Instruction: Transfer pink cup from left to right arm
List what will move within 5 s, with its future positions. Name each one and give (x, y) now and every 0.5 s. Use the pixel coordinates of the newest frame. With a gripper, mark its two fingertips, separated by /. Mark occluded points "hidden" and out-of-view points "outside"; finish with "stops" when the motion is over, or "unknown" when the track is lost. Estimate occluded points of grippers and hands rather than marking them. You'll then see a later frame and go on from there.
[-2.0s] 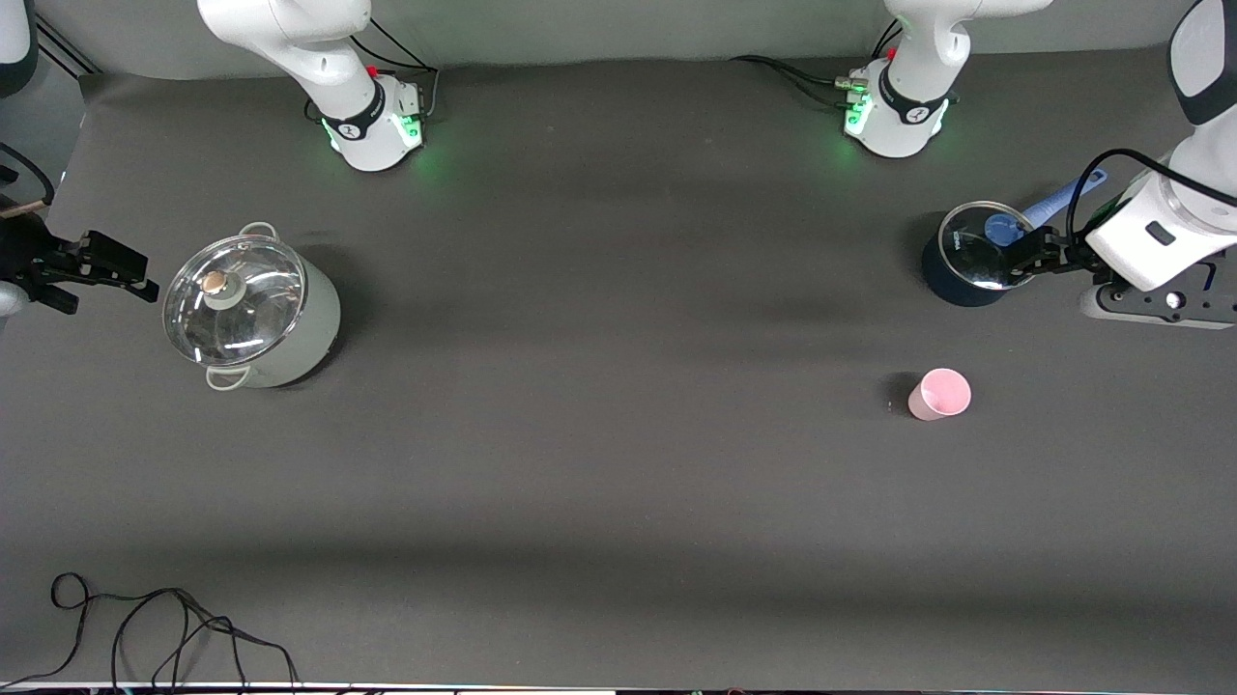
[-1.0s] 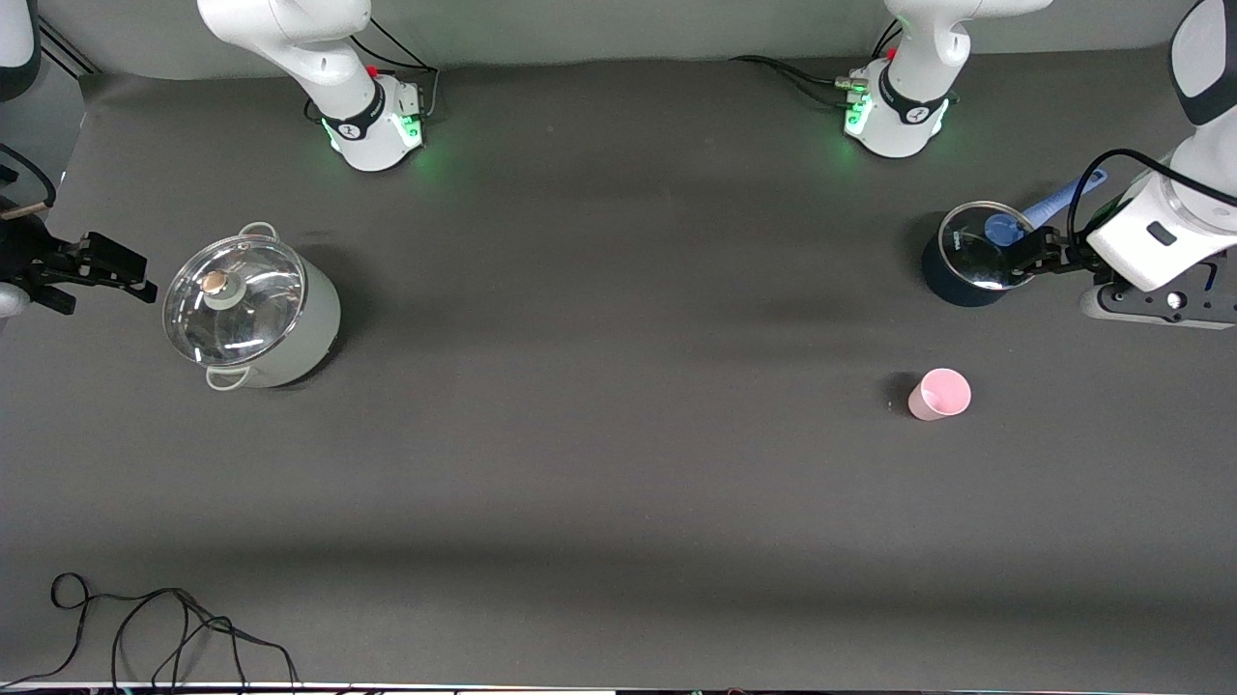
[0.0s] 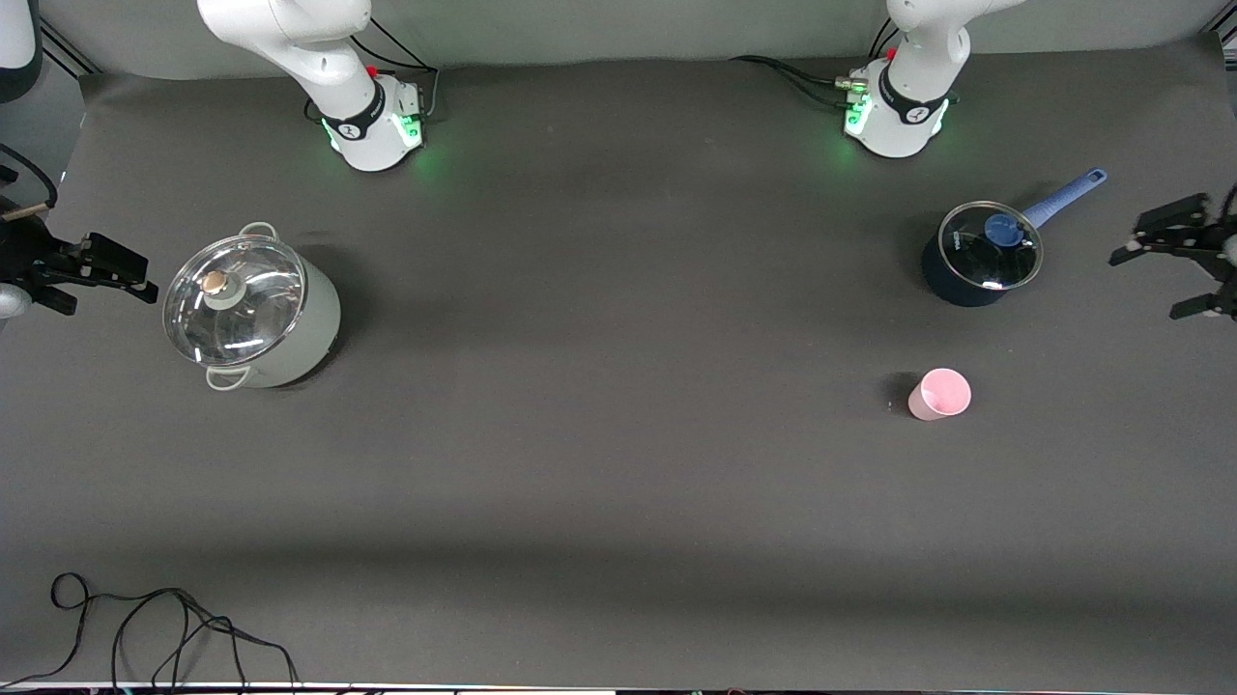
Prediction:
pink cup: (939, 394) (939, 394) (939, 394) (939, 394) (939, 394) (939, 394) (938, 396) (934, 399) (907, 405) (837, 425) (744, 452)
robot's left gripper: (1110, 262)/(1167, 311) (1150, 295)/(1180, 357) (1094, 338)/(1106, 397) (1025, 358)/(1035, 412) (990, 366)/(999, 417) (949, 377)/(957, 427) (926, 381)/(932, 429) (908, 390)/(912, 424) (890, 393)/(892, 426) (817, 416)/(820, 451) (713, 448)/(721, 486)

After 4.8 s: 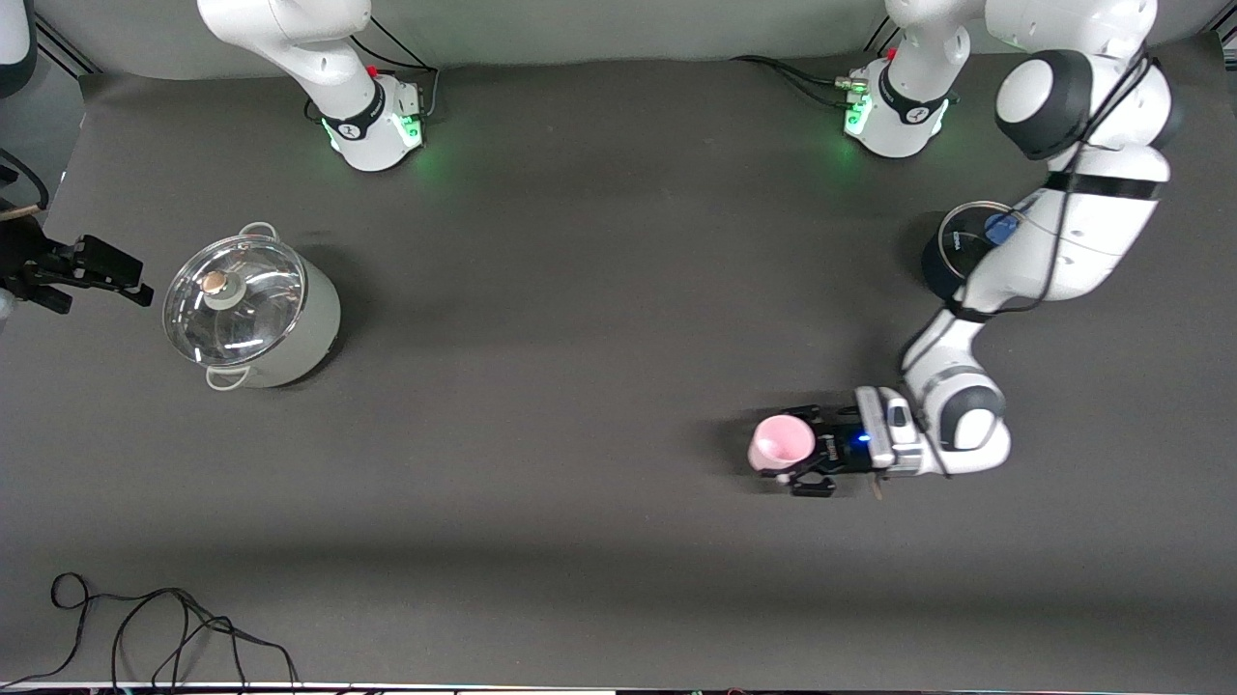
pink cup: (781, 444) (697, 463) (633, 436) (570, 409) (520, 383) (484, 359) (460, 344) stops
robot's left gripper: (755, 435)/(760, 472) (673, 459)/(685, 498) (629, 455)/(646, 496) (570, 424)/(592, 465) (496, 375)/(520, 415) (461, 359)/(485, 396) (449, 348)/(475, 384) stops
robot's right gripper: (72, 306)/(147, 299) (107, 282)/(171, 303) (152, 274)/(200, 307) (175, 290)/(223, 325) (215, 313)/(266, 347) (301, 304)/(352, 346) (382, 310)/(434, 354) (389, 299)/(443, 343) (393, 298)/(446, 341) (414, 308)/(448, 335) (435, 324)/(438, 326)

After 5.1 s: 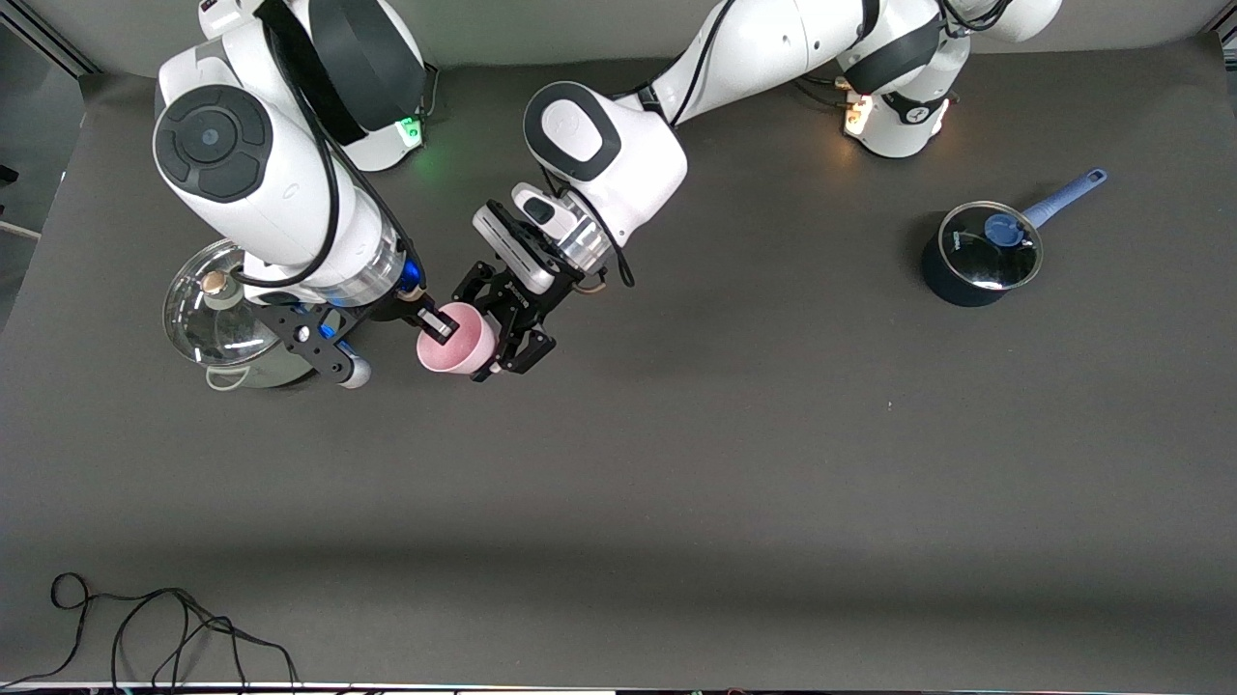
pink cup: (456, 340) (455, 353) (419, 400) (267, 485) (78, 484) (104, 454) (155, 458) (207, 463) (234, 465) stops
robot's left gripper: (444, 345)/(472, 381) (443, 336)/(484, 387) (450, 345)/(495, 397) (503, 393)/(539, 455) (612, 360)/(636, 434) (747, 320)/(750, 396) (872, 245)/(865, 325) (971, 173)/(996, 256) (1014, 146)/(1085, 204) (993, 164)/(1086, 173) (973, 213)/(1061, 209)
robot's right gripper: (436, 325)/(438, 326) (435, 327)/(437, 328) (405, 383)/(407, 385) (248, 463)/(249, 465) (44, 465)/(45, 467) (76, 451)/(78, 452) (181, 458)/(182, 458) (207, 476)/(209, 476) (185, 485)/(223, 476) (107, 458)/(167, 442) (30, 369)/(96, 361)

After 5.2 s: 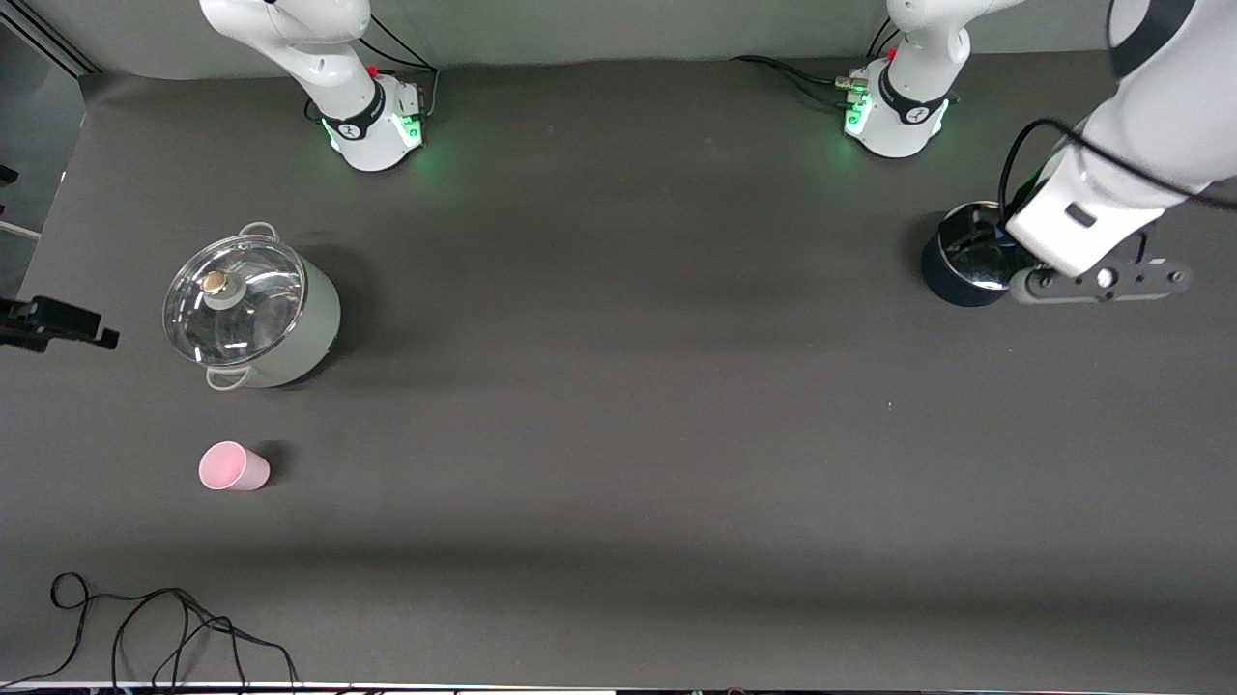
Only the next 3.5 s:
robot's left gripper: (955, 248)/(1038, 244) (993, 260)/(1075, 263) (985, 253)/(1067, 260) (982, 253)/(1063, 260) (979, 255)/(1061, 262) (1008, 258)/(1092, 264) (1005, 269)/(1089, 277) (1010, 269)/(1093, 278)
robot's right gripper: (47, 345)/(113, 342) (95, 323)/(159, 330) (87, 326)/(153, 333) (68, 322)/(138, 322) (68, 316)/(140, 317) stops

